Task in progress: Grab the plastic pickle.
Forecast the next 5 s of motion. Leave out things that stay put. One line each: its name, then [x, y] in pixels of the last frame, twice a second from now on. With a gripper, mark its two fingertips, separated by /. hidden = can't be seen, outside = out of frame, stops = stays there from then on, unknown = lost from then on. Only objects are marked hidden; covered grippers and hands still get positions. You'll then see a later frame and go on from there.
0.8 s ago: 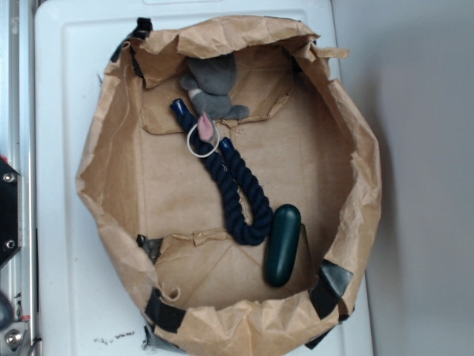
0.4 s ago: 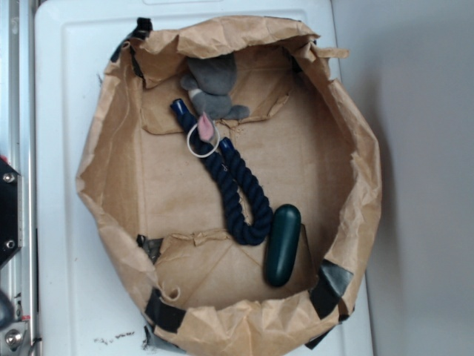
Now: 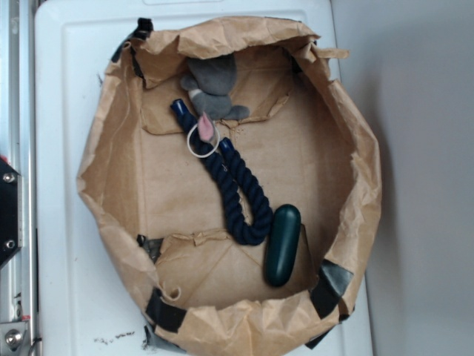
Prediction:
black robot gripper: outside outside outside outside outside [205, 225]/[246, 270] [285, 182]/[330, 228] [301, 196]/[348, 245] [272, 200]/[320, 248] [256, 202]/[302, 247] [257, 210]/[301, 250]

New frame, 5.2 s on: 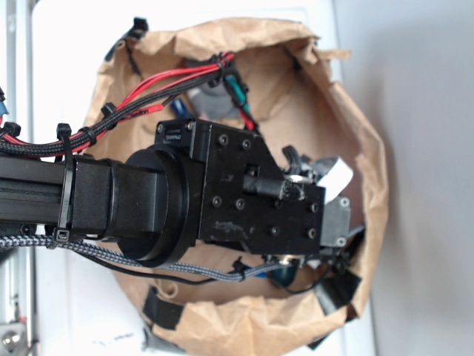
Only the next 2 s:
dark green plastic pickle: [282, 245] hidden hidden hidden [295, 228]
black robot gripper: [259, 215]/[303, 256] [267, 225]/[308, 263] [281, 230]/[311, 258] [288, 224]/[313, 245] [290, 208]/[318, 229]

